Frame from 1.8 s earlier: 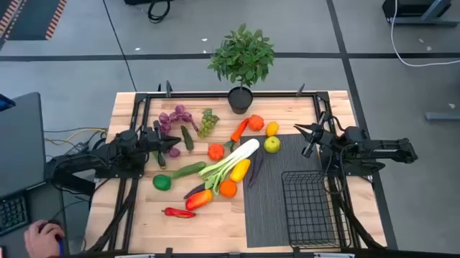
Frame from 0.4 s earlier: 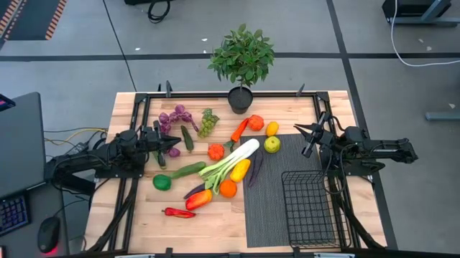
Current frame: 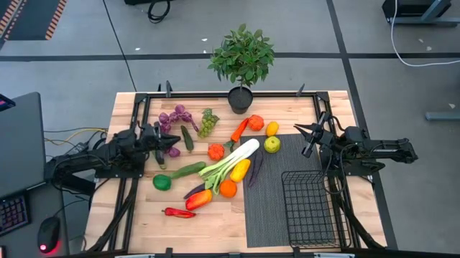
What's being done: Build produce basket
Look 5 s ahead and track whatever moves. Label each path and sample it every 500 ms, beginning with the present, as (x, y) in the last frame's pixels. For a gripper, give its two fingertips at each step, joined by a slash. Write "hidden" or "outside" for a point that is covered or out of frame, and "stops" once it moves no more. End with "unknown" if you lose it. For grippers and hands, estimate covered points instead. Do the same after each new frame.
dark green cucumber: (187, 138) (187, 138) (187, 138) hidden hidden (187, 138) (186, 138) (185, 137) (202, 137) (228, 137) (242, 140)
robot's left gripper: (181, 138)/(181, 139) (181, 137)/(181, 138) (181, 124)/(183, 131) (186, 138)/(192, 144) (183, 137)/(191, 142) (183, 135)/(194, 138) (183, 138)/(194, 140) (188, 136)/(191, 137) (200, 140)/(202, 143) (237, 138)/(237, 142) (246, 141)/(245, 146)

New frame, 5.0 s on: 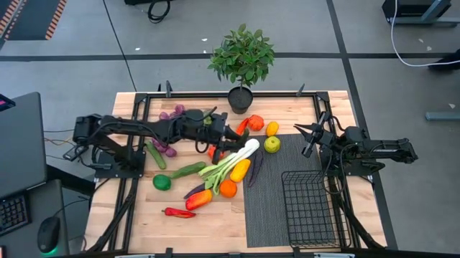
dark green cucumber: (242, 140) (246, 144) (261, 156) (277, 168) (280, 174) (282, 178) (284, 179) (285, 180) (281, 166) (278, 147) (278, 142)
robot's left gripper: (246, 141)/(245, 146) (250, 145)/(249, 151) (267, 156)/(266, 161) (281, 168)/(280, 173) (286, 178)/(284, 183) (286, 177)/(285, 182) (287, 176)/(286, 182) (290, 178)/(289, 184) (287, 164)/(286, 170) (281, 144)/(281, 149) (281, 143)/(281, 148)
robot's right gripper: (293, 125)/(294, 124) (293, 125)/(294, 124) (293, 125)/(294, 124) (293, 125)/(294, 124) (293, 125)/(294, 124) (296, 122)/(296, 121) (299, 120)/(299, 119) (300, 119)/(300, 118) (295, 125)/(296, 122) (294, 137)/(293, 127) (285, 142)/(284, 132)

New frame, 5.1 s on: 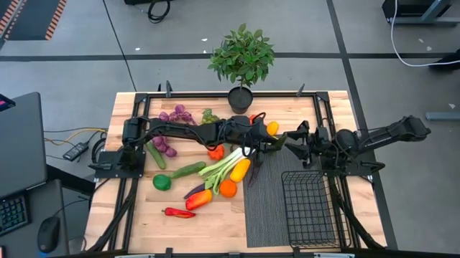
dark green cucumber: (278, 143) (275, 145) (276, 148) (277, 152) (290, 162) (302, 186) (293, 214) stops
robot's left gripper: (280, 143)/(280, 149) (276, 144)/(277, 150) (274, 141)/(274, 148) (258, 137)/(258, 146) (253, 140)/(254, 149) (253, 148)/(253, 156) (261, 140)/(262, 148) (243, 142)/(244, 151) (237, 146)/(238, 154) (242, 141)/(243, 149) (241, 148)/(242, 156)
robot's right gripper: (284, 143)/(283, 133) (269, 143)/(270, 134) (268, 141)/(268, 139) (269, 148)/(269, 147) (278, 157)/(278, 156) (289, 176)/(289, 174) (289, 173)/(291, 164) (277, 149)/(283, 140) (272, 149)/(282, 138) (269, 149)/(278, 138) (268, 146)/(275, 138)

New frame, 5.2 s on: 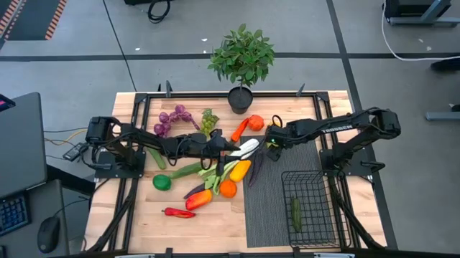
yellow-green round fruit: (272, 145) (280, 161) (309, 186) (301, 189) (295, 191) stops
dark purple eggplant: (255, 168) (255, 168) (255, 168) (255, 168) (255, 168) (255, 168) (256, 169) (258, 169) (261, 169) (270, 170) (291, 183)
robot's left gripper: (241, 150)/(242, 158) (241, 151)/(242, 158) (241, 151)/(242, 158) (241, 157)/(241, 165) (235, 165)/(234, 173) (221, 164)/(221, 173) (212, 182)/(209, 192) (209, 185)/(207, 195) (210, 175)/(209, 184) (209, 173)/(209, 181) (209, 177)/(210, 185)
robot's right gripper: (273, 148)/(280, 139) (278, 165)/(285, 156) (302, 189)/(314, 180) (297, 189)/(313, 178) (265, 172)/(280, 164) (254, 164)/(269, 155) (256, 163)/(269, 155) (255, 163)/(268, 156) (261, 164)/(266, 160) (258, 155)/(262, 152) (292, 171)/(296, 168)

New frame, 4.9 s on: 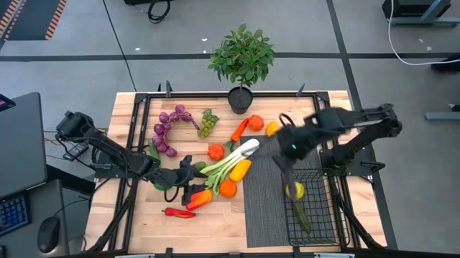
dark purple eggplant: (288, 178) (304, 204) (306, 213) (309, 221) (311, 229) stops
red-orange mango: (199, 200) (199, 200) (199, 200) (199, 200) (199, 200) (201, 199) (207, 200) (213, 203) (215, 203) (217, 203) (218, 201)
robot's left gripper: (209, 178)/(209, 186) (211, 170)/(212, 179) (210, 175)/(211, 188) (210, 189)/(210, 202) (202, 189)/(203, 203) (189, 193)/(193, 205) (192, 194)/(195, 206) (205, 195)/(201, 209) (212, 201)/(203, 211) (218, 196)/(209, 206) (219, 195)/(214, 203)
robot's right gripper: (284, 164)/(288, 162) (295, 183)/(301, 179) (284, 189)/(296, 178) (253, 186)/(260, 170) (245, 197)/(247, 181) (243, 195)/(246, 179) (246, 191)/(249, 175) (250, 188)/(253, 172) (257, 190)/(261, 175) (257, 193)/(262, 178) (258, 194)/(262, 178)

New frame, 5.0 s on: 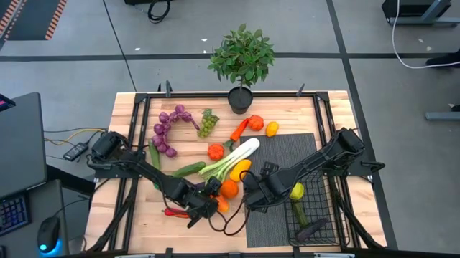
red-orange mango: (218, 201) (229, 191) (252, 180) (261, 177) (262, 176) hidden hidden (313, 191) (315, 195) stops
round orange: (229, 188) (246, 187) (254, 186) stops
robot's left gripper: (219, 195)/(214, 203) (230, 186)/(227, 195) (252, 171)/(250, 183) (257, 170)/(256, 182) (257, 169)/(256, 182) (237, 152)/(237, 167) (230, 155)/(231, 167) (226, 160)/(227, 170) (220, 160)/(220, 171) (216, 160)/(216, 169) (211, 167)/(211, 175)
robot's right gripper: (258, 194)/(262, 178) (258, 194)/(263, 177) (263, 197)/(271, 179) (257, 182)/(266, 165) (260, 179)/(265, 168) (276, 202)/(280, 191) (291, 200)/(296, 190) (311, 184)/(319, 175) (303, 178)/(313, 162) (273, 172)/(276, 152) (255, 186)/(256, 167)

